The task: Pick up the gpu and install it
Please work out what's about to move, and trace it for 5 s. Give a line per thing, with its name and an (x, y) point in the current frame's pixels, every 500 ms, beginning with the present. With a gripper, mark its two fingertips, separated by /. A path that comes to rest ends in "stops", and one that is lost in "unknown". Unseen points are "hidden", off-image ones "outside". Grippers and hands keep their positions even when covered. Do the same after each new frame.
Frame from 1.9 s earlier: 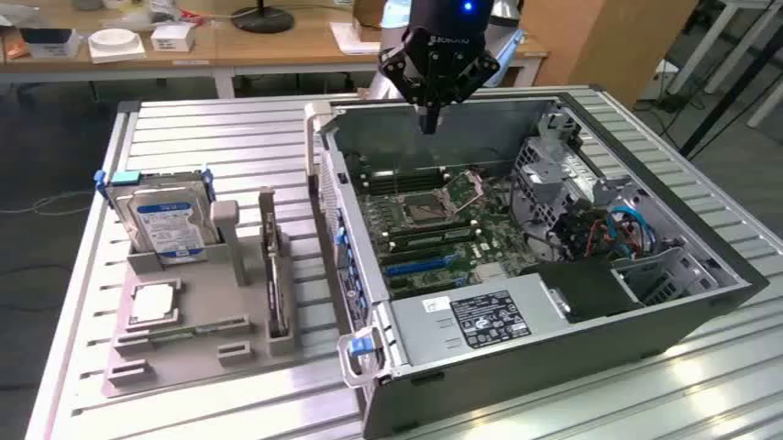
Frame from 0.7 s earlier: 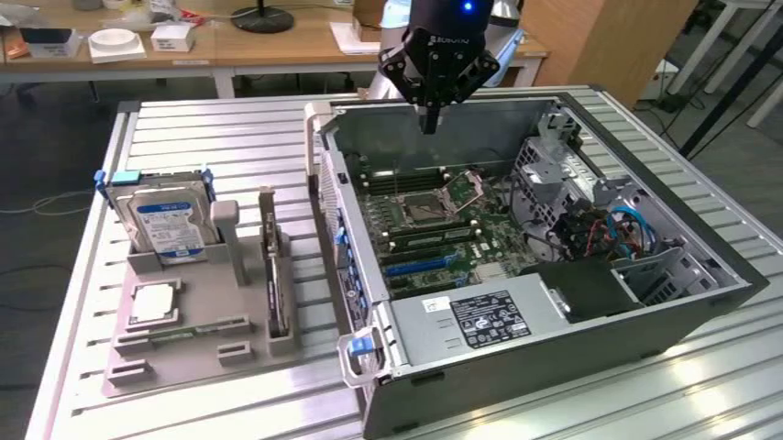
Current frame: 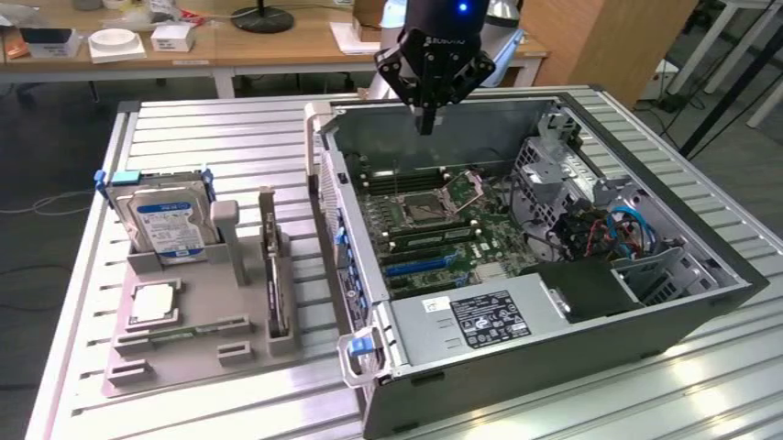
gripper: (422, 131)/(421, 131) (418, 133)/(418, 133) (415, 135)/(414, 135) (411, 137)/(410, 137) (408, 140)/(407, 140) (403, 143)/(402, 143) (394, 144)/(393, 144) (381, 146)/(381, 146) (369, 147)/(368, 147) (354, 149)/(354, 149) (339, 151)/(338, 151)

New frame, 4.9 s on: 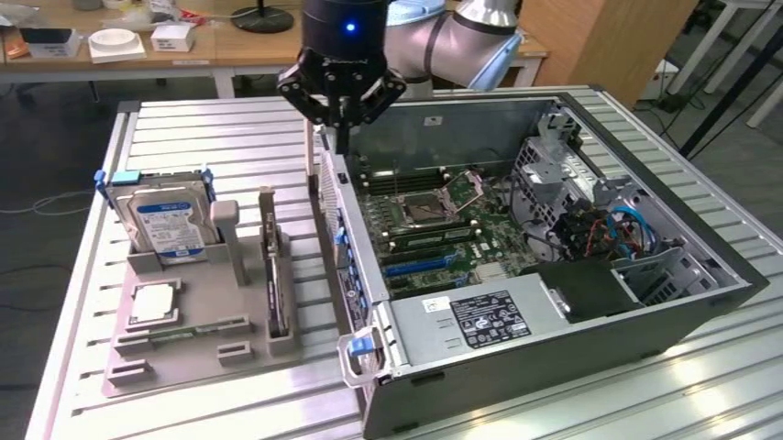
gripper: (342, 151)/(342, 151) (325, 154)/(325, 154) (307, 158)/(307, 158) (288, 163)/(288, 163) (270, 167)/(269, 167) (261, 169)/(261, 169) (262, 177)/(261, 177) (262, 185)/(261, 185) stops

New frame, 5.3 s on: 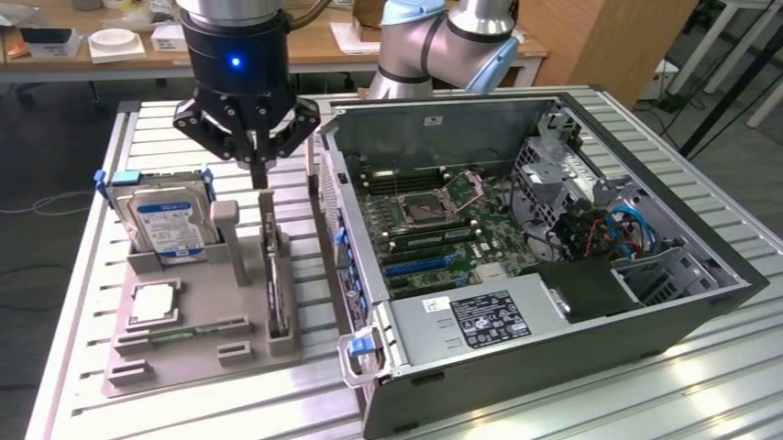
gripper: (262, 185)/(261, 185) (264, 201)/(263, 202) (266, 222)/(266, 222) (269, 238)/(268, 238) (270, 251)/(270, 251) (280, 266)/(264, 267) (289, 273)/(257, 276) (288, 268)/(257, 271) (288, 264)/(257, 267) (288, 267)/(258, 270) (289, 271)/(259, 275)

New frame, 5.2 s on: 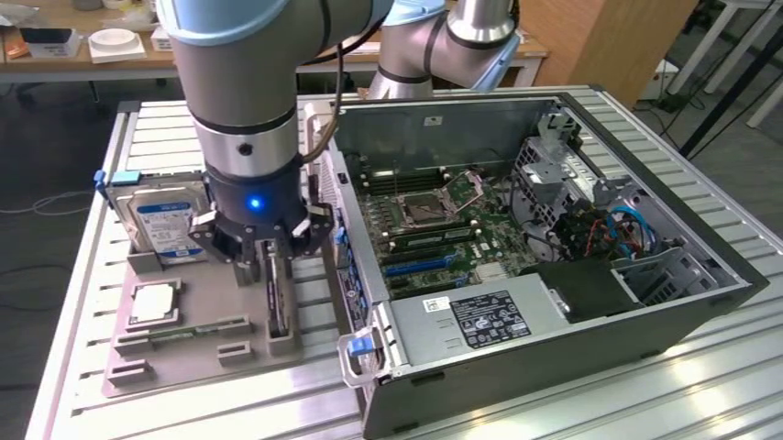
gripper: (289, 273)/(260, 276) (288, 278)/(260, 281) (287, 283)/(259, 286) (287, 286)/(259, 290) (288, 288)/(260, 291) (288, 288)/(260, 292) (284, 289)/(264, 291) stops

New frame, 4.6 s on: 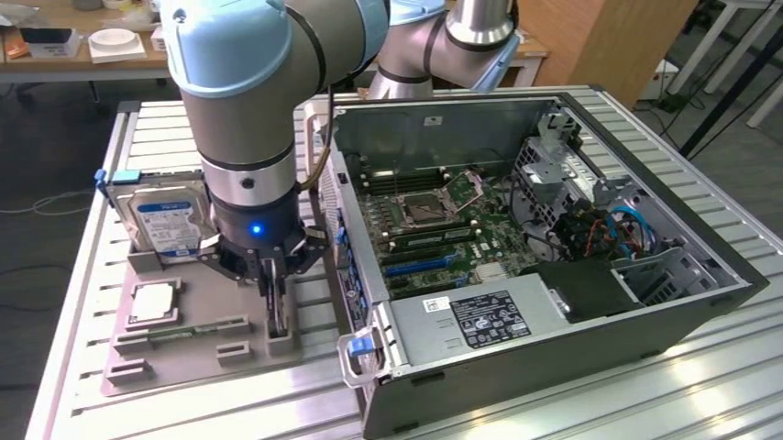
graphics card: (274, 273) (273, 269) (270, 262) (268, 252) (265, 241) (263, 229) (261, 218) (260, 208) (258, 198) (255, 186) (252, 174)
gripper: (281, 290)/(267, 291) (281, 287)/(267, 289) (279, 278)/(265, 279) (278, 266)/(262, 268) (276, 254)/(260, 256) (274, 241)/(257, 242) (272, 228)/(255, 229) (270, 220)/(253, 221) (268, 207)/(250, 208) (266, 192)/(247, 193) (264, 178)/(244, 180)

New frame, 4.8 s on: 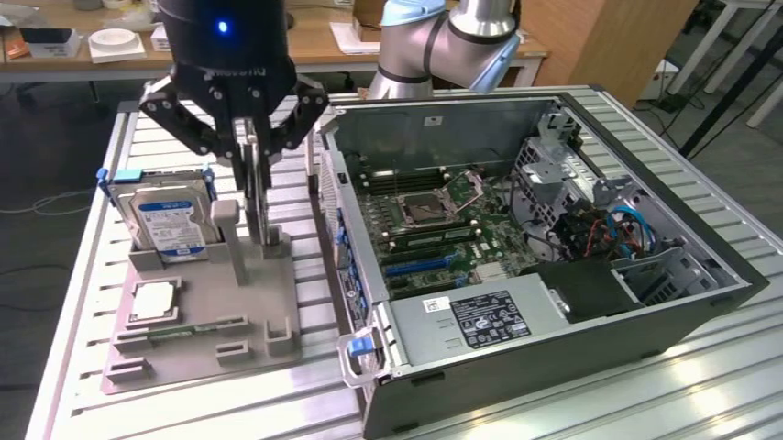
graphics card: (253, 178) (251, 168) (250, 163) (250, 163) (273, 161) (295, 159) (315, 157) (333, 157) (352, 155) (369, 153) (387, 152)
gripper: (264, 184)/(245, 185) (262, 171)/(243, 172) (260, 167)/(240, 169) (261, 167)/(241, 168) (281, 165)/(262, 167) (304, 163)/(285, 165) (322, 162)/(304, 163) (338, 161)/(321, 162) (355, 159)/(338, 161) (372, 158)/(355, 159) (389, 157)/(372, 158)

